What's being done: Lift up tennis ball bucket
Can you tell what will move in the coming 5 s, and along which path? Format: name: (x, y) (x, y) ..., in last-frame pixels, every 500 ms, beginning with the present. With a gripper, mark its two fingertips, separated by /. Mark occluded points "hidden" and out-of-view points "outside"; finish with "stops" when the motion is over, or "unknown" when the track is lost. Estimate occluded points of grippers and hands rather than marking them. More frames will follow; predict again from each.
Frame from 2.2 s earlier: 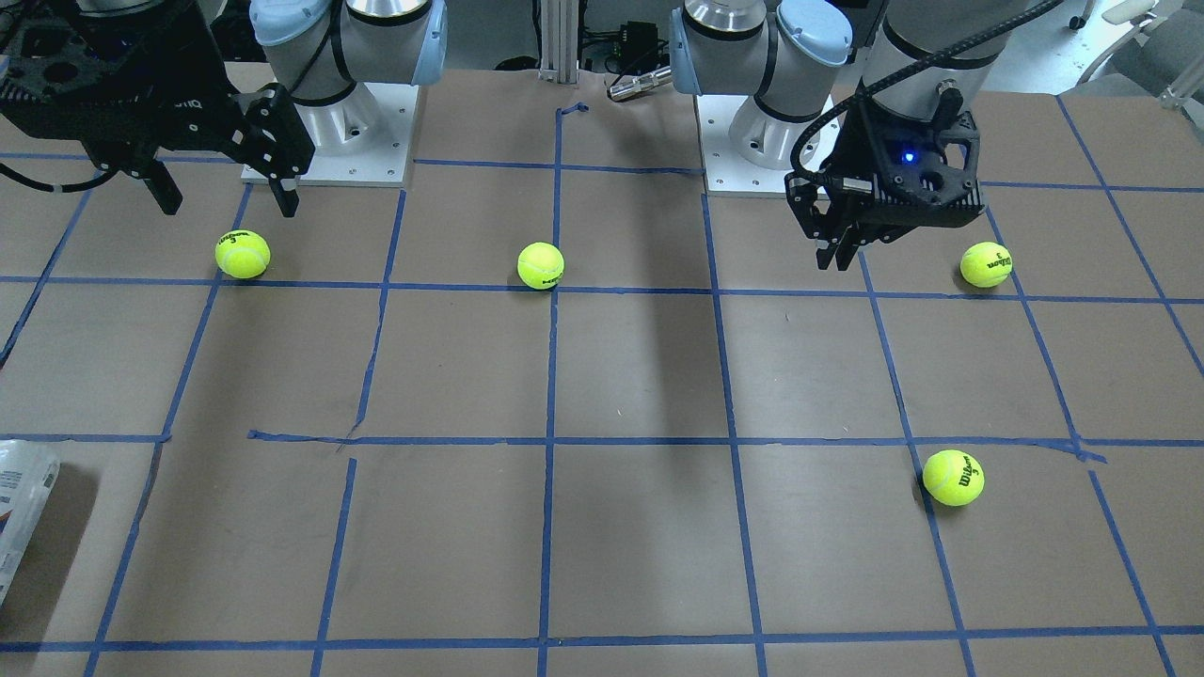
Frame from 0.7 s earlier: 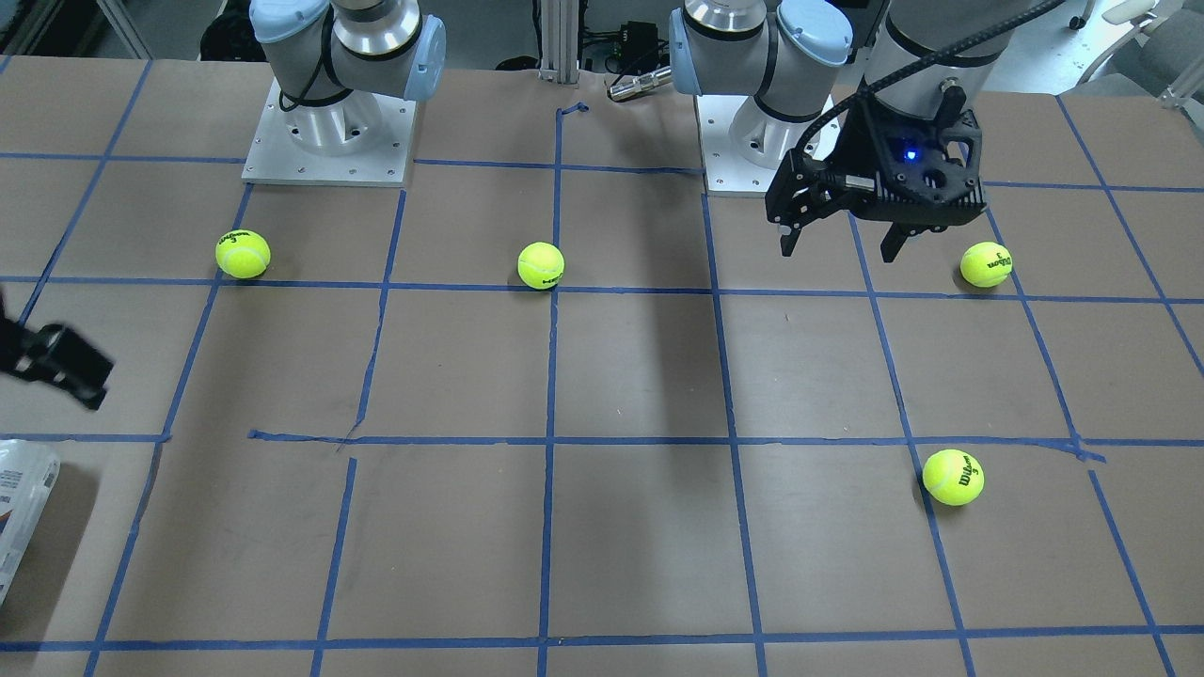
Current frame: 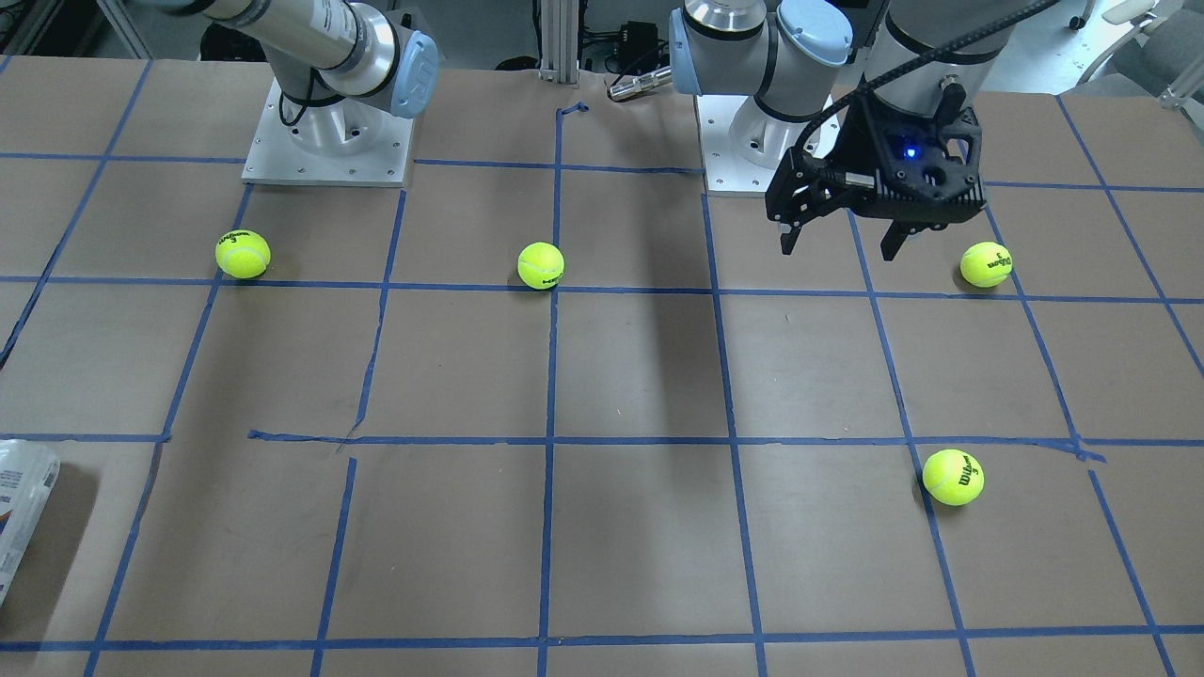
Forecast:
clear tennis ball can with white label: (8, 517) (8, 517) (8, 517) (8, 517) (8, 518) (10, 522) (70, 549) (183, 553) (322, 544) (441, 519) (529, 477)
robot's right gripper: outside outside outside outside (4, 624)/outside (18, 613)/outside (101, 615)/(27, 643) (238, 615)/(173, 671) (401, 573)/(364, 638) (555, 500)/(545, 560) (618, 456)/(620, 511)

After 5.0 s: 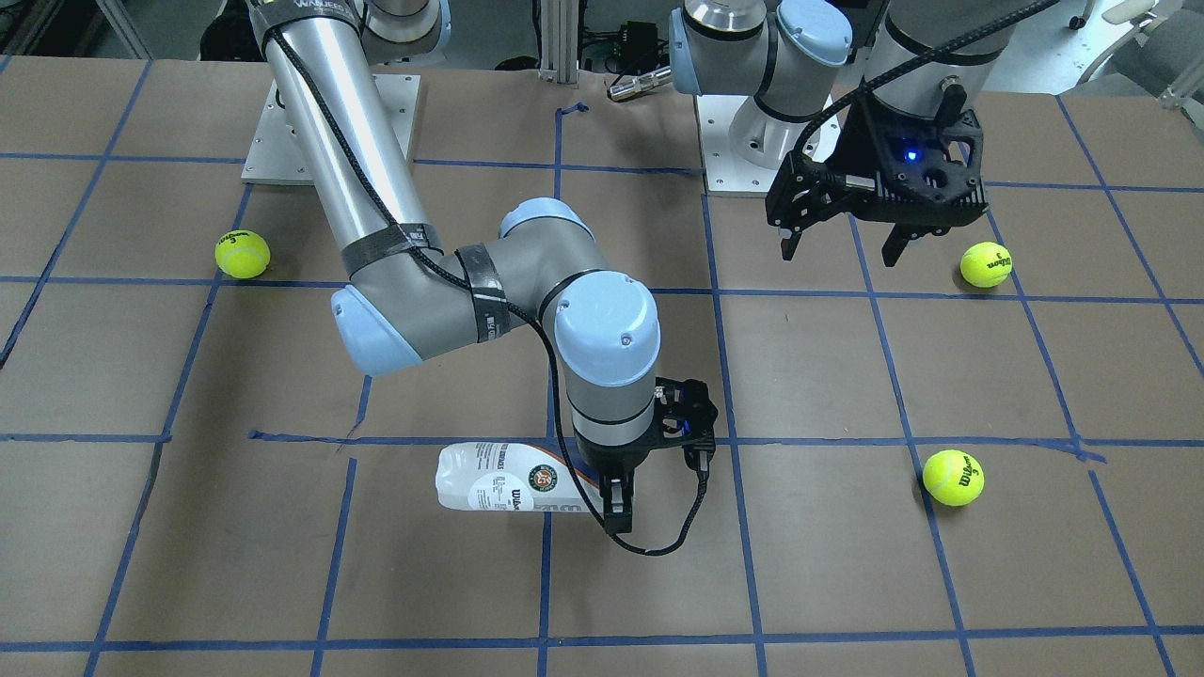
clear tennis ball can with white label: (527, 478) (552, 467) (578, 455) (594, 478) (607, 508) (619, 538) (620, 544) (620, 549) stops
robot's left gripper: (880, 263)/(788, 258) (884, 297)/(791, 293) (870, 305)/(779, 301) (862, 308)/(772, 304) (864, 314)/(775, 308) (810, 354)/(734, 341) (794, 477)/(726, 464) (777, 565)/(724, 557) (745, 575)/(711, 575) (706, 553)/(683, 556) (682, 539)/(662, 542)
robot's right gripper: (615, 459)/(617, 514) (647, 434)/(658, 484) (655, 425)/(667, 473) (670, 414)/(685, 471) (642, 435)/(650, 502) (533, 465)/(514, 546) (429, 384)/(389, 471) (364, 246)/(309, 331) (339, 194)/(265, 267) (345, 194)/(260, 255) (340, 205)/(242, 245)

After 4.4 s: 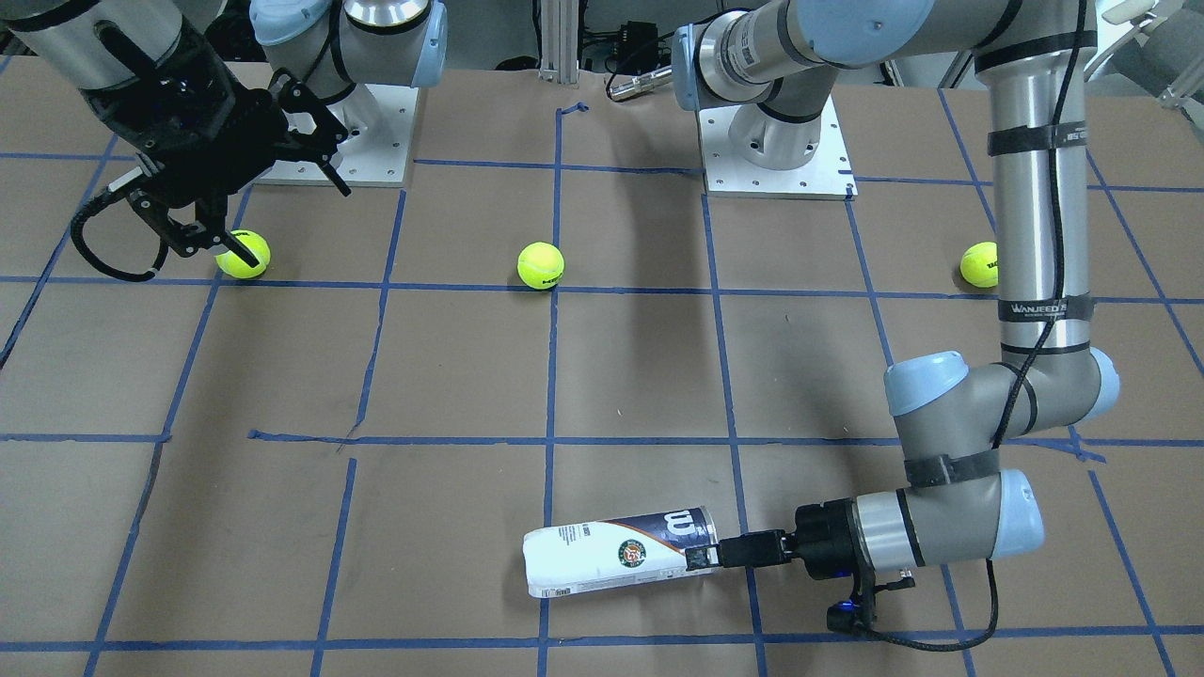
clear tennis ball can with white label: (621, 553) (614, 553) (607, 552) (603, 541) (598, 529) (606, 523) (622, 521) (638, 518) (638, 512) (624, 503) (610, 494)
robot's left gripper: (711, 556)/(687, 559) (686, 540)/(666, 543) (663, 540)/(653, 541) (626, 517)/(626, 517) (601, 493)/(599, 492) (631, 460)/(628, 459) (652, 460)/(650, 460) (627, 485)/(625, 484) (624, 490)/(611, 486) (655, 491)/(577, 467) (654, 467)/(563, 440)
robot's right gripper: (342, 194)/(259, 257) (344, 202)/(249, 247) (347, 213)/(244, 233) (347, 218)/(243, 229) (333, 226)/(227, 228) stops

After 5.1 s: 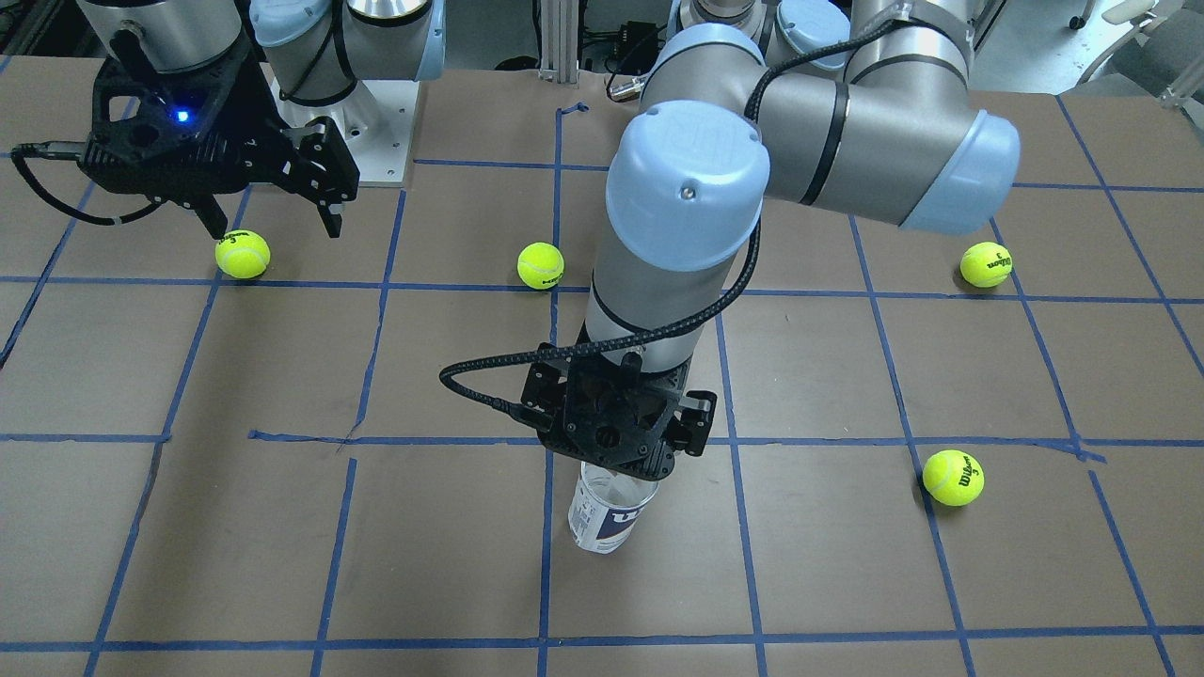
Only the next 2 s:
robot's left gripper: (654, 455)/(562, 428) (689, 320)/(591, 296) (713, 200)/(621, 186) (745, 202)/(654, 191) (826, 216)/(732, 208)

